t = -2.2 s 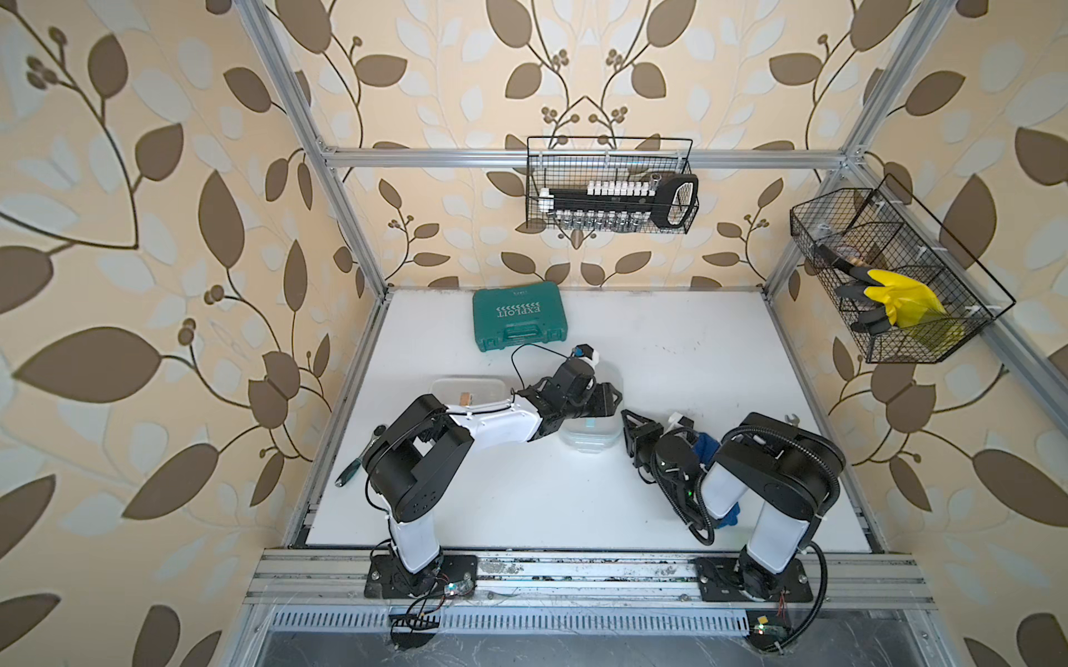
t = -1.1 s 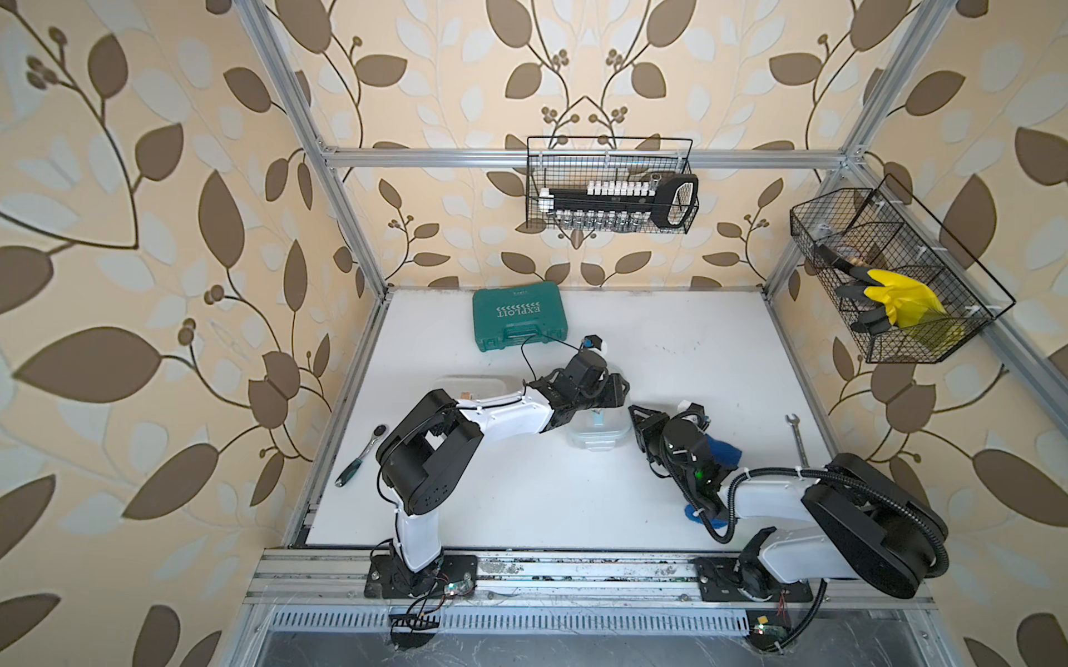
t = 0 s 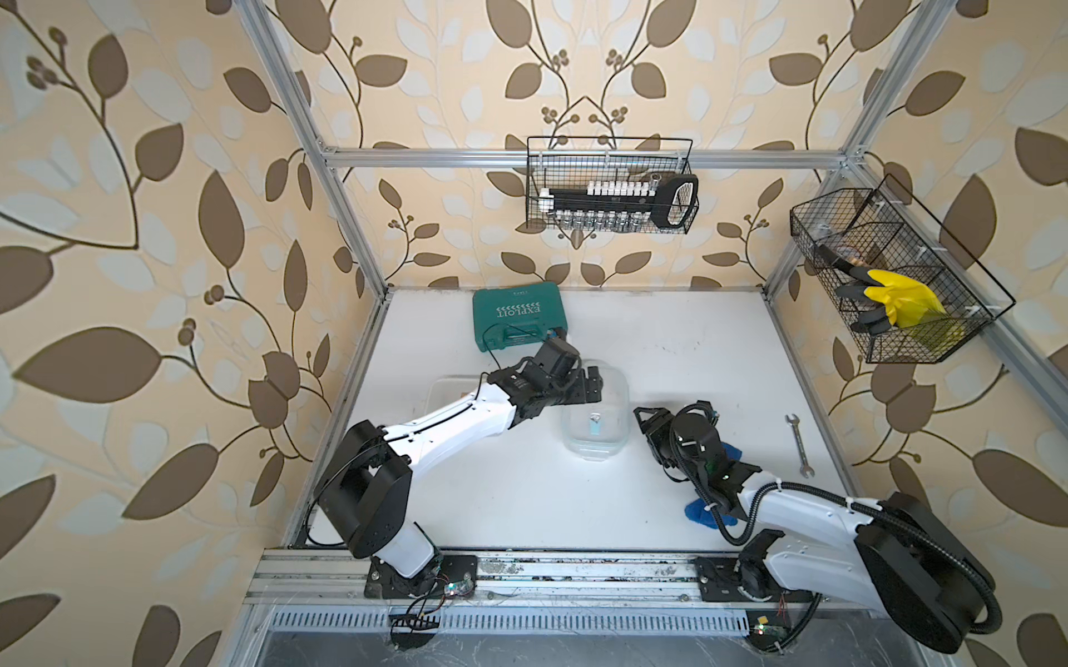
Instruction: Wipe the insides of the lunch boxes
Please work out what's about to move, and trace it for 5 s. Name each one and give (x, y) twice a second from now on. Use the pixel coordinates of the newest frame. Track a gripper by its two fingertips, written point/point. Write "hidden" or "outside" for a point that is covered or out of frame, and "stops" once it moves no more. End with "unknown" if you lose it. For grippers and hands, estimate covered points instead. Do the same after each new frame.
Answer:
robot's left gripper: (559, 385)/(599, 382) (552, 421)/(588, 414) (568, 430)/(605, 423) (565, 430)/(602, 423) (558, 371)/(598, 368) (578, 390)/(613, 390) (590, 392)/(613, 392) (600, 392)/(612, 392) (602, 394)/(610, 394) (611, 396)/(615, 396) (615, 395)/(616, 395)
robot's right gripper: (636, 410)/(646, 429) (621, 406)/(630, 421) (621, 394)/(630, 409) (621, 384)/(630, 400) (644, 393)/(651, 414) (641, 409)/(645, 428) (629, 412)/(629, 427) stops

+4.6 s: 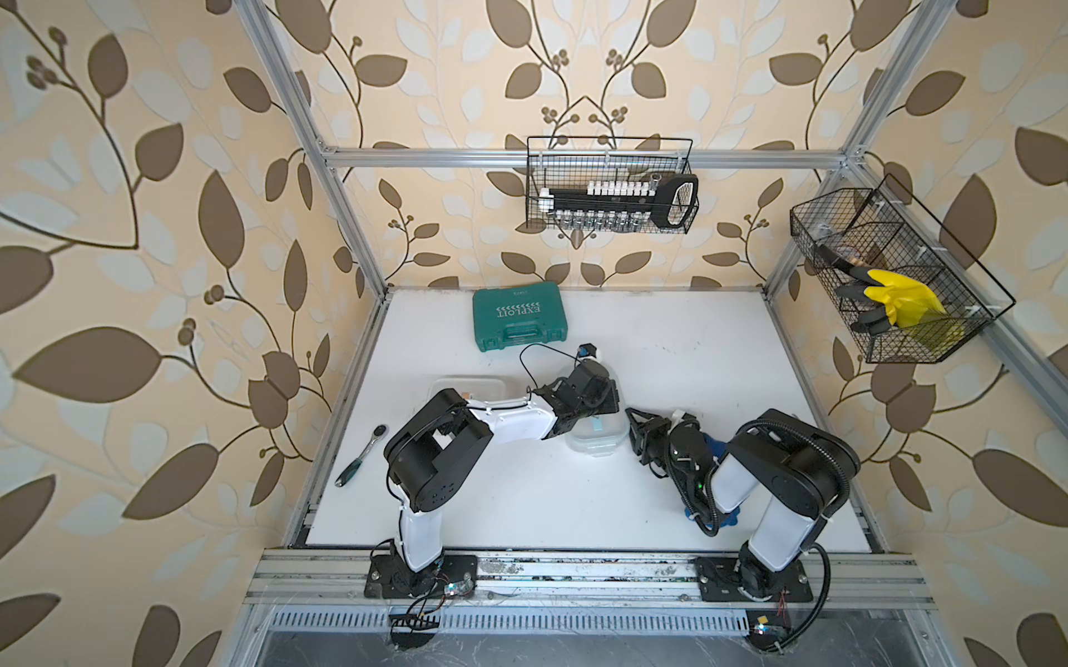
clear plastic lunch box: (594, 412) (594, 412) (587, 412) (556, 410) (549, 407) (549, 407) (550, 407) (554, 407) (560, 406) (571, 405) (585, 405)
clear lid with teal valve: (594, 404) (594, 404) (587, 403) (556, 401) (549, 399) (549, 399) (550, 399) (554, 398) (560, 394) (569, 390) (579, 387)
robot's left gripper: (612, 396)/(615, 396) (619, 397)/(620, 397) (624, 404)/(625, 404) (582, 399)/(597, 397) (535, 359)/(563, 353) (519, 390)/(548, 382) (523, 391)/(550, 382) (526, 390)/(553, 381) (529, 389)/(555, 379) (543, 391)/(567, 379) (558, 394)/(583, 375)
robot's right gripper: (627, 410)/(627, 420) (628, 412)/(627, 419) (627, 413)/(626, 420) (629, 413)/(629, 414) (624, 407)/(625, 424) (589, 396)/(595, 412) (581, 397)/(587, 411) (585, 402)/(589, 411) (591, 394)/(592, 397) (599, 382)/(600, 383) (605, 374)/(606, 375)

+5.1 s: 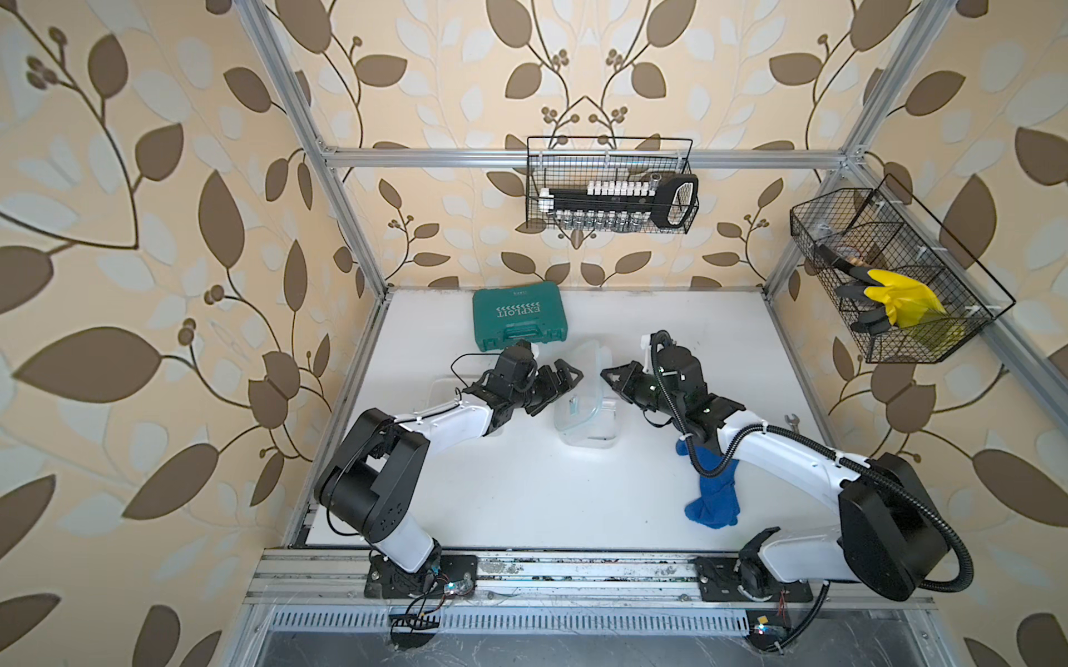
clear lid with teal valve: (581, 387) (567, 374) (635, 369) (703, 365) (710, 385) stops
blue cloth: (711, 479) (711, 479) (711, 479) (711, 479) (711, 479) (711, 479) (711, 479) (711, 480) (684, 440) (634, 396) (604, 419)
robot's left gripper: (556, 394)/(582, 375) (532, 383)/(561, 365) (518, 390)/(548, 372) (519, 393)/(550, 375) (520, 398)/(551, 381) (519, 403)/(551, 387) (535, 408)/(567, 393) (536, 400)/(568, 386) (536, 396)/(570, 382) (546, 385)/(577, 374) (559, 392)/(572, 388)
robot's right gripper: (603, 373)/(604, 374) (578, 360)/(579, 361) (609, 342)/(610, 343) (689, 338)/(691, 338) (670, 379)/(690, 377) (683, 405)/(714, 411) (695, 451)/(728, 462) (694, 471)/(716, 477) (674, 451)/(676, 451) (643, 375)/(645, 376) (603, 408)/(605, 409)

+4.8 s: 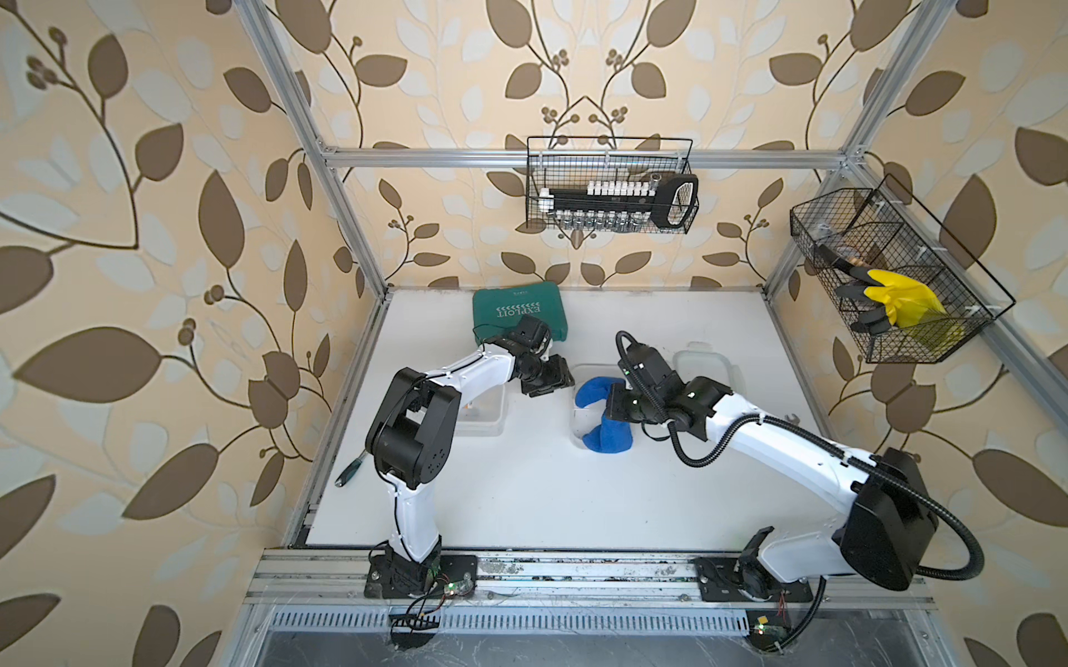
clear plastic lunch box: (599, 407) (600, 412) (598, 415) (585, 419) (582, 420) (581, 427) (587, 420) (582, 417) (566, 427) (575, 423) (584, 419)
blue cloth: (606, 415) (600, 424) (589, 426) (570, 431) (570, 434) (574, 442) (601, 434) (584, 429) (564, 440) (575, 427) (585, 414)
robot's left gripper: (555, 389)/(574, 383) (562, 386)/(574, 382) (564, 386)/(575, 383) (559, 392)/(573, 387) (562, 394)/(565, 393) (551, 403)/(554, 402) (555, 395)/(557, 394) (552, 392)/(554, 391) (539, 401)/(542, 401) (560, 387)/(563, 387) (560, 391)/(563, 391)
robot's right gripper: (609, 403)/(611, 403) (593, 420)/(594, 421) (573, 425)/(575, 426) (554, 434)/(555, 435) (554, 444)/(556, 445) (568, 458)/(570, 457) (606, 441)/(607, 440) (575, 423)/(577, 423) (543, 449)/(545, 449) (567, 445)/(569, 445) (580, 403)/(582, 403)

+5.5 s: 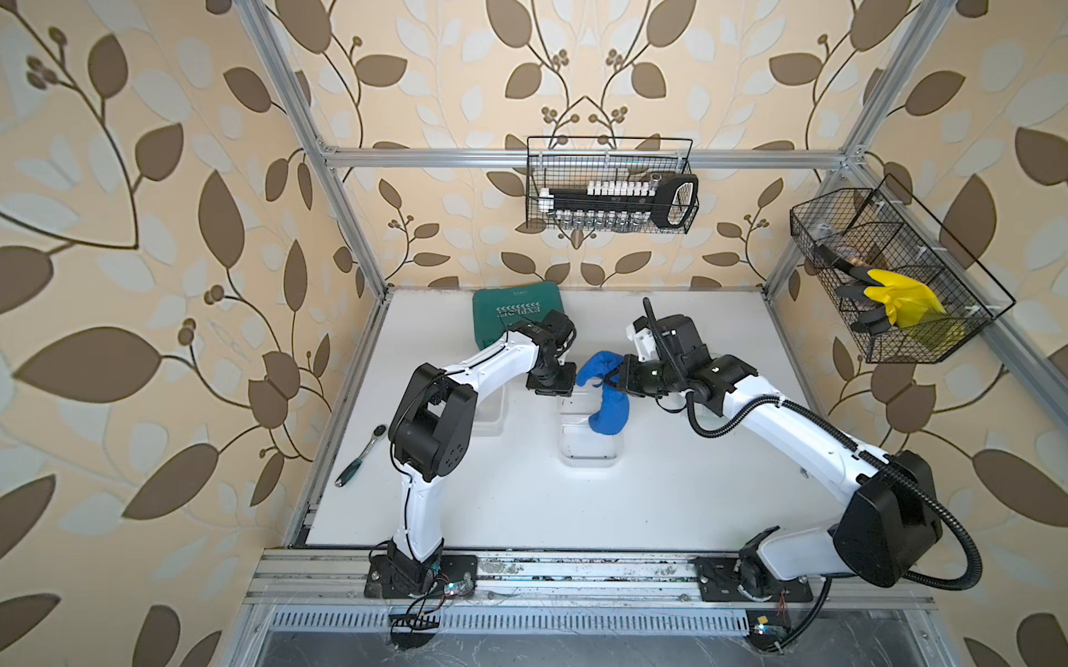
clear plastic lunch box: (587, 424) (587, 424) (587, 424) (587, 423) (586, 421) (580, 419) (566, 420) (558, 423) (561, 427) (565, 425) (584, 405)
blue cloth: (606, 392) (612, 389) (608, 391) (595, 388) (587, 395) (581, 399) (571, 399) (565, 402) (568, 411) (577, 414) (594, 390)
robot's left gripper: (556, 393)/(570, 394) (534, 363)/(575, 363) (524, 405)/(562, 403) (541, 433)/(567, 430) (549, 444)/(558, 443) (546, 436)/(548, 436) (528, 429)/(531, 429) (517, 432)/(520, 433) (517, 432)/(519, 432) (521, 425)/(523, 425) (543, 408)/(545, 409)
robot's right gripper: (605, 379)/(607, 379) (611, 376)/(613, 376) (607, 377)/(609, 378) (584, 379)/(586, 380) (571, 400)/(573, 400) (558, 403)/(559, 403) (540, 399)/(542, 399) (532, 408)/(533, 409) (543, 418)/(545, 418) (573, 427)/(574, 426) (597, 400)/(598, 399)

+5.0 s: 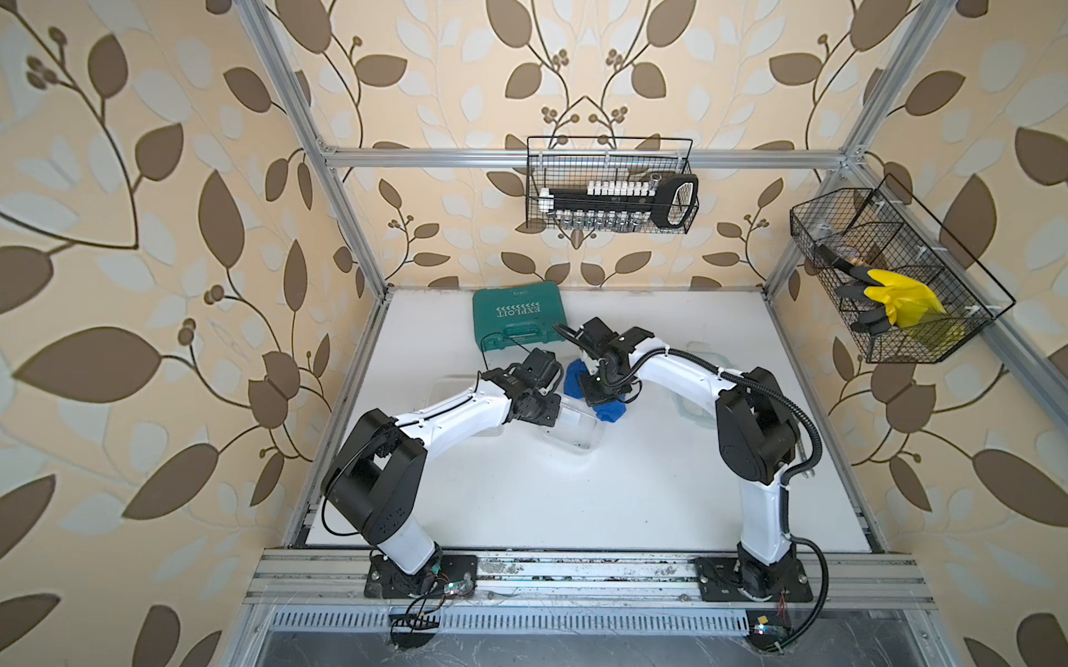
clear plastic lunch box: (584, 405) (579, 402) (572, 402) (572, 414) (582, 418) (593, 388) (602, 371) stops
blue cloth: (594, 390) (592, 382) (576, 382) (577, 394) (591, 401) (634, 355) (666, 391) (678, 453) stops
robot's left gripper: (542, 408)/(544, 409) (546, 411)/(548, 412) (539, 416)/(542, 417) (533, 424)/(535, 425) (537, 425)/(540, 426) (563, 391)/(565, 392) (573, 373)/(575, 373) (565, 378)/(602, 376) (557, 356)/(597, 352) (436, 347)/(478, 329) (409, 401)/(445, 376)
robot's right gripper: (596, 401)/(597, 400) (584, 385)/(586, 385) (547, 383)/(549, 384) (541, 402)/(543, 403) (586, 425)/(587, 425) (621, 364)/(622, 364) (673, 381)/(675, 382) (656, 428)/(694, 437) (667, 402)/(701, 415) (596, 396)/(622, 397) (512, 406)/(538, 410)

